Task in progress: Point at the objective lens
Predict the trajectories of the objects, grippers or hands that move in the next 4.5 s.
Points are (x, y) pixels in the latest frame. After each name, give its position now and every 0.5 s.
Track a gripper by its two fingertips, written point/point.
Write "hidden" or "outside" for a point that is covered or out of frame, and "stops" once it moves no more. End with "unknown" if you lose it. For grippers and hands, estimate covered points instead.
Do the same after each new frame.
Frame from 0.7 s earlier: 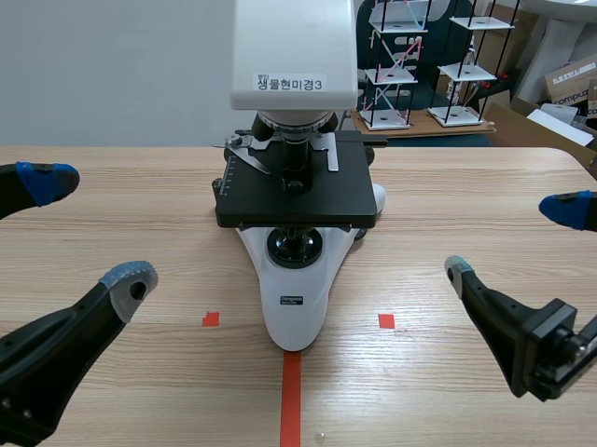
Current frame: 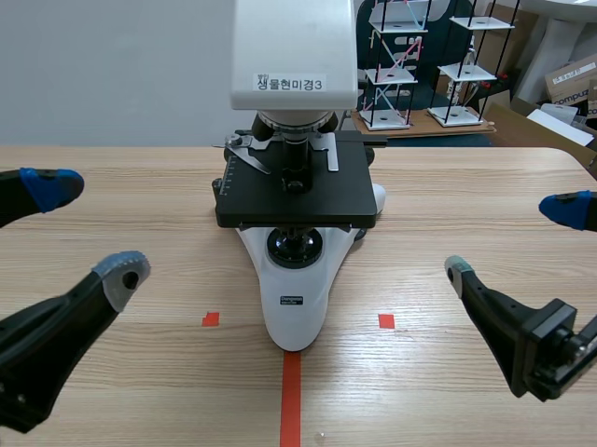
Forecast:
robot's left gripper: (88, 187)/(141, 252) (146, 192)/(146, 192) (191, 187)/(191, 187) (229, 181)/(229, 181) (239, 172)/(239, 172) stops

